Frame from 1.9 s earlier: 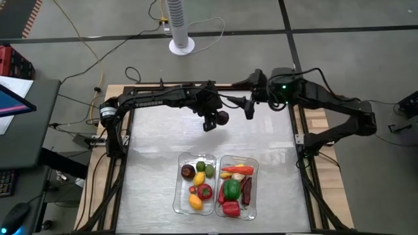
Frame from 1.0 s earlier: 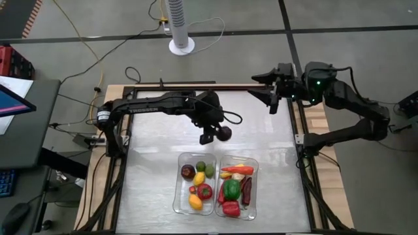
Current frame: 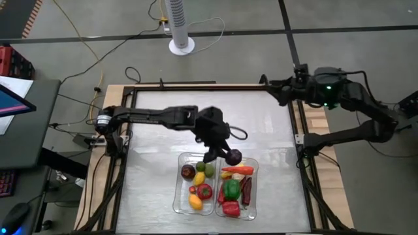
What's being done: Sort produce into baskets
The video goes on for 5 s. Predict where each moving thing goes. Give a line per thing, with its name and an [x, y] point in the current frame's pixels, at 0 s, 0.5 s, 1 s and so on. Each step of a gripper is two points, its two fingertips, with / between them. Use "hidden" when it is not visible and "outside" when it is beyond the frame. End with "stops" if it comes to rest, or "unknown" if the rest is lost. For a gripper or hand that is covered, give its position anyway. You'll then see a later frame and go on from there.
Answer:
dark purple onion: [233, 157] [231, 163] [229, 167] [228, 171] stops
robot's left gripper: [229, 152]/[228, 157] [228, 155]/[228, 162] [225, 136]/[224, 149] [191, 123]/[192, 132] [173, 120]/[174, 127] [162, 119]/[163, 124] [154, 118]/[155, 122] [162, 126]/[162, 128] [155, 122]/[155, 124] stops
robot's right gripper: [262, 87]/[268, 83] [267, 89]/[273, 86] [268, 90]/[275, 86] [275, 93]/[282, 85] [280, 99]/[285, 93] [281, 108]/[283, 105] [288, 106]/[289, 103] [287, 108]/[287, 105] [282, 111]/[282, 109] [275, 116]/[275, 114] [271, 117]/[270, 115]

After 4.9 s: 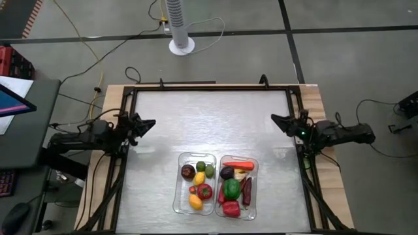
robot's right gripper: [272, 117]/[272, 115] [270, 121]/[268, 119] [268, 122]/[266, 120] [267, 123]/[266, 121] [262, 130]/[265, 122] stops

